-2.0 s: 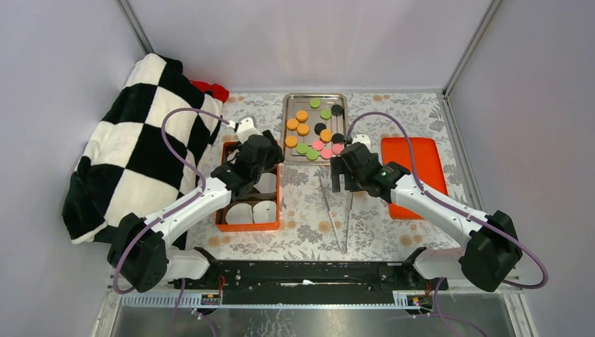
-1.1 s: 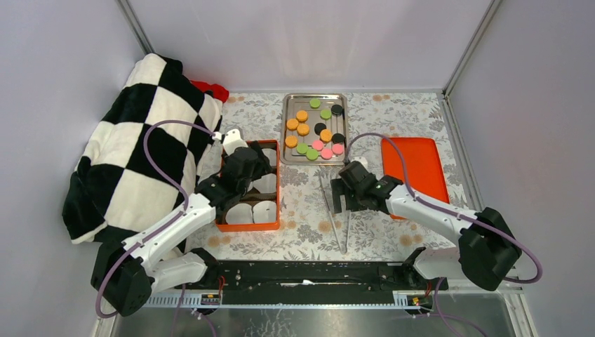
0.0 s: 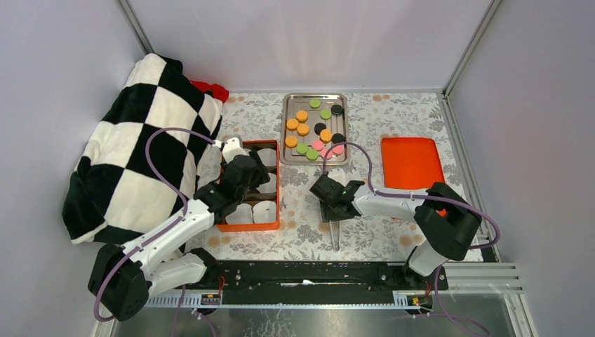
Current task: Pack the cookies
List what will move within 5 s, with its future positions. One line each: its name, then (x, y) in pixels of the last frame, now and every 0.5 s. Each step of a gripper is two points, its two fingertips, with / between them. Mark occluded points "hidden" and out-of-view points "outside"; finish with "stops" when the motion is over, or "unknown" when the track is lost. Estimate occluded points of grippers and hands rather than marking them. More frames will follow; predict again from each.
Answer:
metal tongs: (335, 209) (337, 190) (333, 156) (326, 136) (313, 137) (311, 135) (313, 129) (293, 154) (282, 169) (282, 170) (288, 170)
orange cookie: (303, 129) (303, 129) (303, 129) (303, 129) hidden hidden (297, 112) (277, 141) (265, 155) stops
robot's left gripper: (249, 174)/(266, 169) (254, 175)/(270, 170) (260, 162)/(277, 158) (245, 155)/(265, 148) (227, 157)/(245, 147) (228, 160)/(246, 150) (218, 160)/(232, 146) (217, 161)/(228, 147) (216, 160)/(228, 146) (220, 157)/(232, 143) (223, 156)/(235, 142)
robot's right gripper: (328, 218)/(342, 216) (330, 198)/(343, 195) (321, 175)/(336, 171) (323, 147)/(335, 144) (311, 153)/(321, 150) (307, 148)/(317, 145) (312, 146)/(319, 144) (284, 170)/(291, 166) (282, 179)/(289, 174) (281, 180)/(291, 174) (287, 182)/(295, 178)

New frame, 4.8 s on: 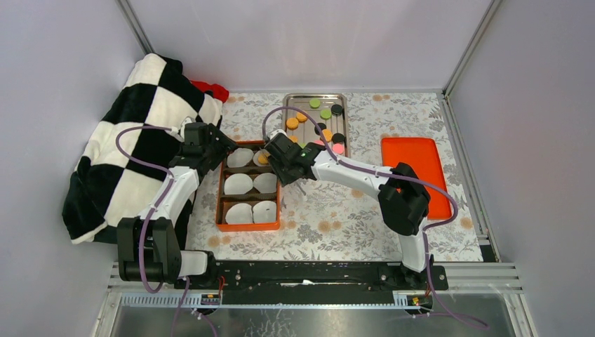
metal tongs: (283, 169) (299, 170) (314, 148) (320, 132) (315, 133) (312, 130) (304, 132) (285, 143) (265, 157) (256, 167) (261, 164)
orange cookie: (302, 115) (302, 115) hidden (302, 115) hidden hidden hidden hidden (242, 140) (236, 155) (238, 160)
robot's left gripper: (222, 156)/(234, 143) (223, 155)/(235, 142) (225, 154)/(237, 141) (226, 154)/(238, 141) (226, 154)/(238, 141) (227, 154)/(238, 140) (227, 154)/(238, 140) (223, 144)/(235, 131) (204, 130)/(214, 114) stops
robot's right gripper: (283, 179)/(291, 175) (297, 178)/(303, 175) (306, 153)/(312, 150) (316, 142)/(326, 139) (311, 146)/(321, 143) (308, 139)/(318, 136) (308, 135)/(317, 133) (309, 131)/(318, 128) (262, 170)/(271, 164) (258, 174)/(266, 169) (258, 171)/(269, 164)

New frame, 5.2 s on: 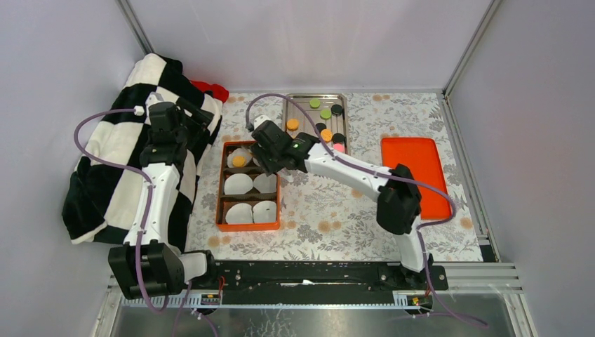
metal tongs: (264, 162) (284, 149) (299, 140) (301, 137) (296, 133) (277, 159) (258, 189) (258, 189) (265, 177) (305, 160) (320, 184)
orange cookie: (292, 124) (292, 123) (292, 122) (291, 120) (282, 109) (258, 137) (236, 172) (236, 182) stops
robot's right gripper: (266, 167)/(277, 159) (306, 141)/(319, 136) (307, 153)/(318, 149) (301, 147)/(309, 144) (306, 144)/(314, 142) (260, 185)/(267, 180) (259, 197)/(266, 191) (257, 200)/(266, 193) (264, 187)/(275, 179) (303, 165)/(318, 158) (309, 173)/(325, 165)

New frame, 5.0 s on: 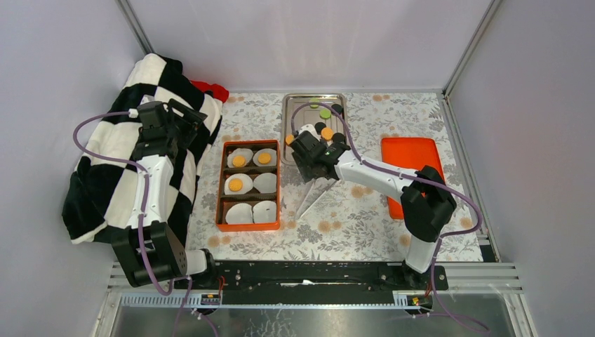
metal tongs: (321, 186) (323, 188) (324, 188) (323, 188) (314, 187) (318, 193) (323, 198) (323, 199) (319, 176) (313, 160) (306, 149)
robot's left gripper: (195, 131)/(204, 114) (202, 134)/(211, 118) (207, 139)/(216, 123) (205, 138)/(215, 122) (204, 138)/(215, 123) (209, 141)/(219, 126) (210, 141)/(220, 126) stops
robot's right gripper: (309, 173)/(325, 166) (315, 203)/(330, 198) (315, 205)/(329, 202) (305, 208)/(321, 205) (310, 212)/(315, 212) (334, 222)/(336, 222) (327, 213)/(345, 210) (323, 218)/(333, 216) (331, 209)/(337, 207) (323, 189)/(331, 186) (310, 165)/(319, 162)

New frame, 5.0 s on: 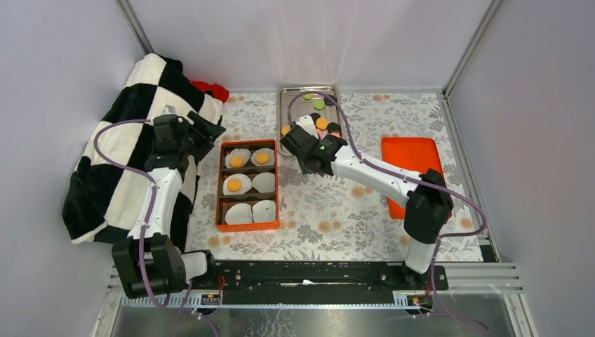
metal tongs: (306, 148) (307, 150) (308, 151) (309, 152) (307, 156) (299, 173) (286, 199) (287, 198) (288, 187) (293, 159) (305, 153)
green cookie: hidden hidden hidden hidden hidden (276, 159) (266, 187) stops
robot's right gripper: (310, 165)/(319, 162) (310, 165)/(319, 162) (303, 163)/(313, 159) (306, 162)/(314, 159) (300, 157)/(308, 155) (293, 180)/(301, 176) (290, 212)/(298, 207) (288, 212)/(298, 206) (289, 203)/(294, 199) (296, 171)/(302, 168) (309, 165)/(314, 163)

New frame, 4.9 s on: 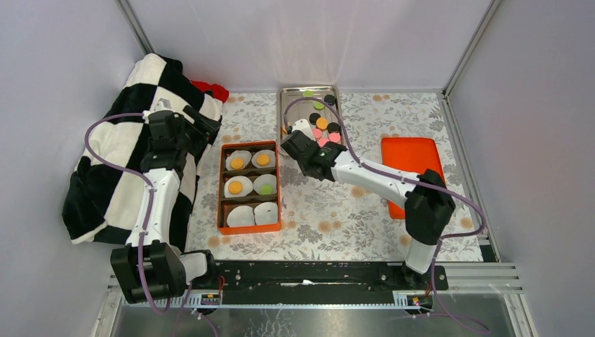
metal tongs: (305, 153) (303, 153) (301, 147) (303, 145) (293, 154) (304, 171) (310, 165) (313, 159) (310, 157) (307, 156) (307, 153)
orange cookie: (288, 129) hidden hidden hidden hidden hidden hidden (297, 142) hidden hidden hidden
robot's right gripper: (309, 164)/(315, 162) (303, 167)/(312, 163) (301, 158)/(310, 155) (300, 154)/(307, 150) (301, 160)/(308, 156) (307, 183)/(313, 179) (313, 174)/(320, 171) (313, 171)/(319, 168) (309, 170)/(315, 167) (305, 170)/(314, 166) (305, 166)/(312, 163)

